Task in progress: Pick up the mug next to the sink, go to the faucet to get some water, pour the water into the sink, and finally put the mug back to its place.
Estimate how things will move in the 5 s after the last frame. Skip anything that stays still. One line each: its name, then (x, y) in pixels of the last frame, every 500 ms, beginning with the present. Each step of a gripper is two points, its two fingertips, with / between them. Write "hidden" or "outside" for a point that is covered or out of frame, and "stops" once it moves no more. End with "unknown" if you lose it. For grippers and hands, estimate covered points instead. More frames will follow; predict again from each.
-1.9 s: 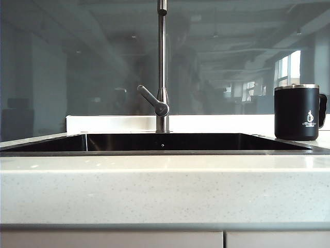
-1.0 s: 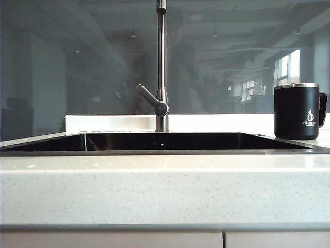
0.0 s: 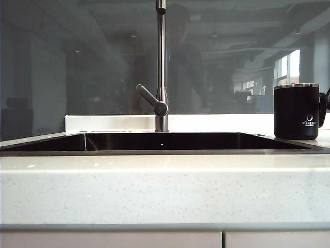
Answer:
black mug: (298, 112) (297, 112) (296, 112) (294, 105) (240, 77) (180, 50) (166, 44) (169, 36) (170, 33) stops
robot's left gripper: outside outside outside outside (34, 73)/(36, 73) (92, 96)/(103, 92) (113, 101)/(124, 89) (133, 90)/(143, 78) (140, 84)/(149, 71) (147, 84)/(153, 71) (145, 87)/(149, 74)
robot's right gripper: (329, 106)/outside (318, 105)/outside (314, 106)/(324, 107) (317, 107)/(319, 107) (271, 68)/(272, 68) (198, 49)/(200, 49) (191, 45)/(192, 46) (194, 40)/(196, 41) (194, 35)/(196, 35) stops

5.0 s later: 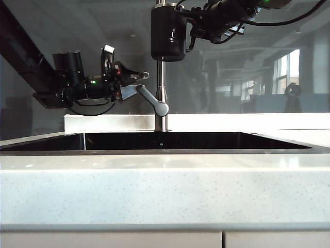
black mug: (170, 33) (170, 33) (170, 33) (170, 34) (170, 35) (170, 39) (170, 41) (173, 47) (178, 54) (212, 62) (229, 56)
robot's left gripper: (146, 87)/(149, 74) (141, 89)/(143, 76) (142, 85)/(142, 71) (142, 82)/(144, 73) (140, 95)/(145, 87) (138, 95)/(145, 87) (138, 94)/(145, 88) (133, 96)/(144, 93) (133, 97)/(143, 91) stops
robot's right gripper: (194, 35)/(196, 35) (194, 35)/(196, 35) (194, 35)/(196, 36) (194, 36)/(196, 37) (194, 37)/(196, 37) (194, 41)/(195, 42) (194, 42)/(195, 42) (194, 42)/(195, 43) (199, 47)/(200, 47) (216, 40)/(217, 38) (218, 34)/(217, 32)

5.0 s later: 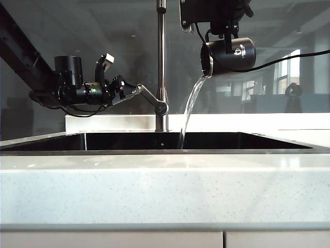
black mug: (228, 56) (234, 43) (243, 40) (258, 50) (273, 60) (298, 82) (309, 104) (304, 110) stops
robot's right gripper: (218, 34)/(218, 32) (218, 25)/(217, 23) (220, 17)/(220, 16) (243, 24)/(244, 22) (284, 57)/(286, 57) outside outside outside outside outside outside

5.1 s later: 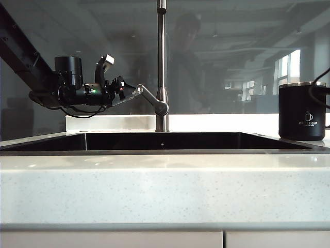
robot's right gripper: outside outside outside outside (326, 59)/(327, 59) (329, 47)/(329, 47) outside outside outside outside outside

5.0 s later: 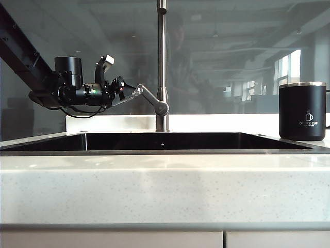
robot's left gripper: (133, 96)/(143, 90) (133, 96)/(143, 90) (132, 96)/(142, 90) (123, 71)/(135, 65) (113, 15)/(127, 4) outside outside outside outside outside outside

